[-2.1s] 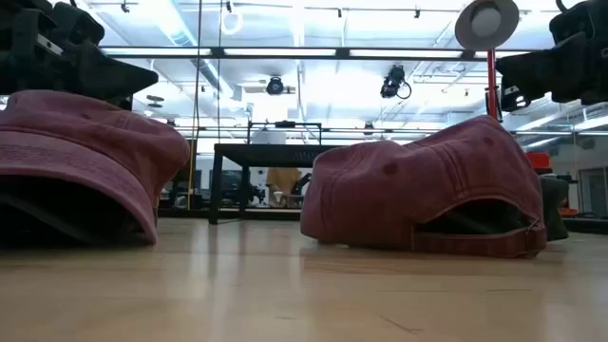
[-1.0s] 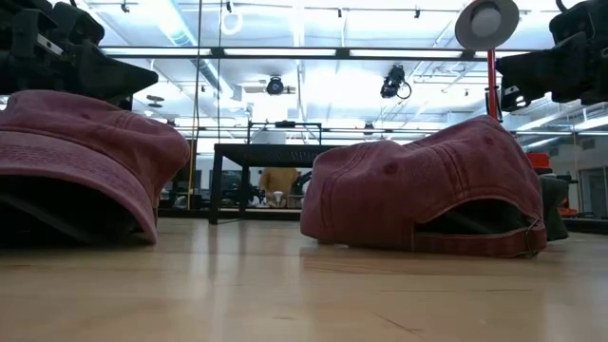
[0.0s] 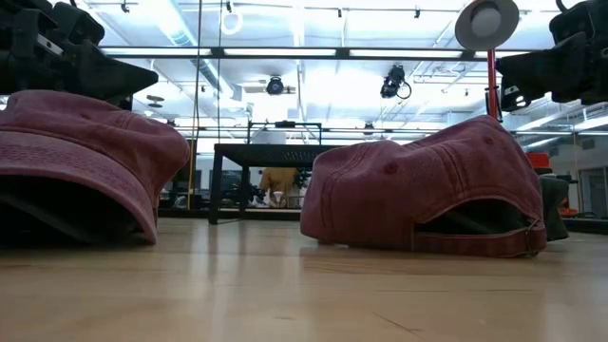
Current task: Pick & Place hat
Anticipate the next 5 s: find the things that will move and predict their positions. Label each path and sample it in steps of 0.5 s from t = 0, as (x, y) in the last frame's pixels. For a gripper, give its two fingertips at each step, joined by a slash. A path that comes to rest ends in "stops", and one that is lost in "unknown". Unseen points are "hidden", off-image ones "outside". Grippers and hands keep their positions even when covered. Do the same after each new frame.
robot's right gripper: (499, 65)/(496, 67) (499, 65)/(496, 67) (499, 65)/(496, 67) (499, 65)/(496, 67) (499, 65)/(496, 67) (499, 65)/(496, 67) (499, 65)/(496, 67) (502, 35)/(498, 37) (484, 25)/(482, 29) (492, 6)/(490, 9) outside

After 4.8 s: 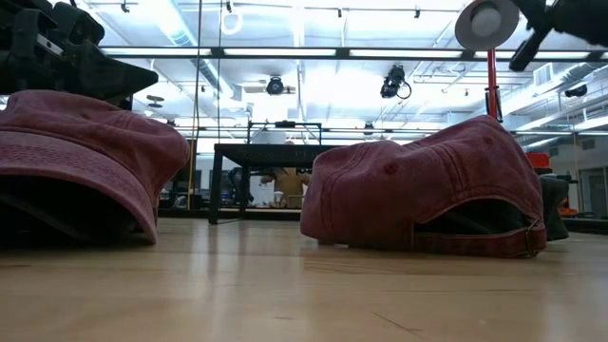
robot's right gripper: outside outside outside outside outside (399, 41)/(399, 41) (417, 86)/(417, 86) (411, 101)/(411, 102) (419, 104)/(420, 105) (424, 130)/(425, 136) (422, 151)/(431, 170)

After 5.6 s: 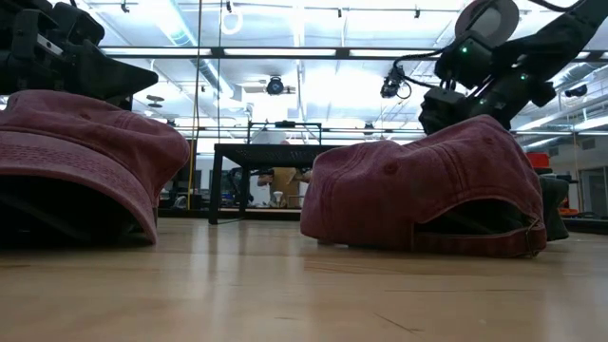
robot's right gripper: (409, 174)/(421, 193) (406, 182)/(418, 201) (444, 159)/(444, 181) (421, 88)/(405, 112) (446, 93)/(416, 119) (427, 75)/(401, 105) (375, 62)/(360, 91) (405, 77)/(382, 99) (413, 120)/(388, 134) (416, 141)/(395, 150) (430, 158)/(407, 165)

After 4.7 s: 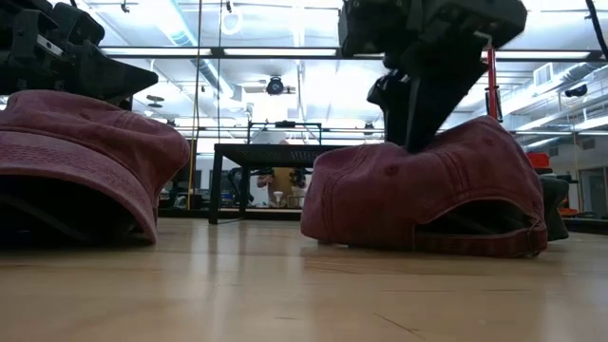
maroon baseball cap: (426, 193) (429, 195) (430, 196) (430, 196) (429, 195) (404, 160) (372, 114) (344, 79) (332, 51) (328, 54) (323, 60)
robot's right gripper: (416, 154)/(395, 162) (430, 158)/(407, 165) (427, 165)/(402, 172) (420, 171)/(407, 174) (417, 170)/(413, 171) (384, 93)/(383, 94) (368, 15)/(366, 16) outside outside outside (319, 4)/(318, 4)

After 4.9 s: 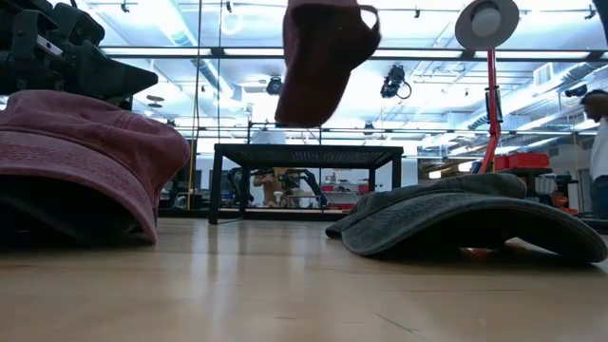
maroon baseball cap: (325, 55) (317, 74) (310, 94) (306, 107) (297, 94) (277, 68) (281, 78) (250, 89) (252, 92) (253, 100) (253, 118)
robot's right gripper: (320, 0)/outside (314, 29)/(314, 28) (307, 51)/(307, 51) (314, 74)/(313, 74) (312, 53)/(312, 52) (292, 17)/(292, 16) (274, 21)/(274, 21) (262, 41)/(262, 41) (259, 32)/(259, 32) (255, 55)/(255, 54) (263, 87)/(263, 87)

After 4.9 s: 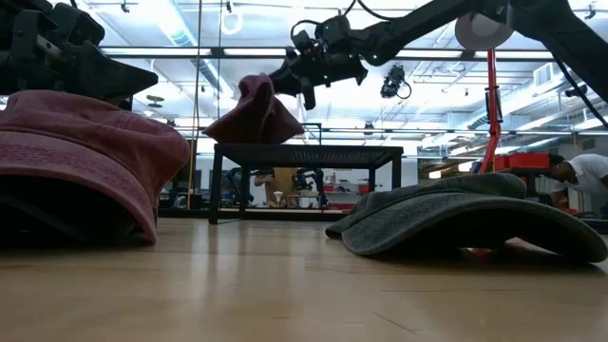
maroon baseball cap: (255, 117) (248, 123) (254, 123) (261, 123) (268, 123) (272, 123) stops
robot's right gripper: (260, 84)/(260, 84) (267, 89)/(267, 89) (284, 93)/(284, 92) (293, 95)/(292, 94) (300, 89)/(300, 89) (303, 95)/(302, 95) (305, 99)/(300, 98) (306, 98)/(300, 98) (310, 101)/(303, 103) (309, 100)/(305, 106) (313, 101)/(309, 107)

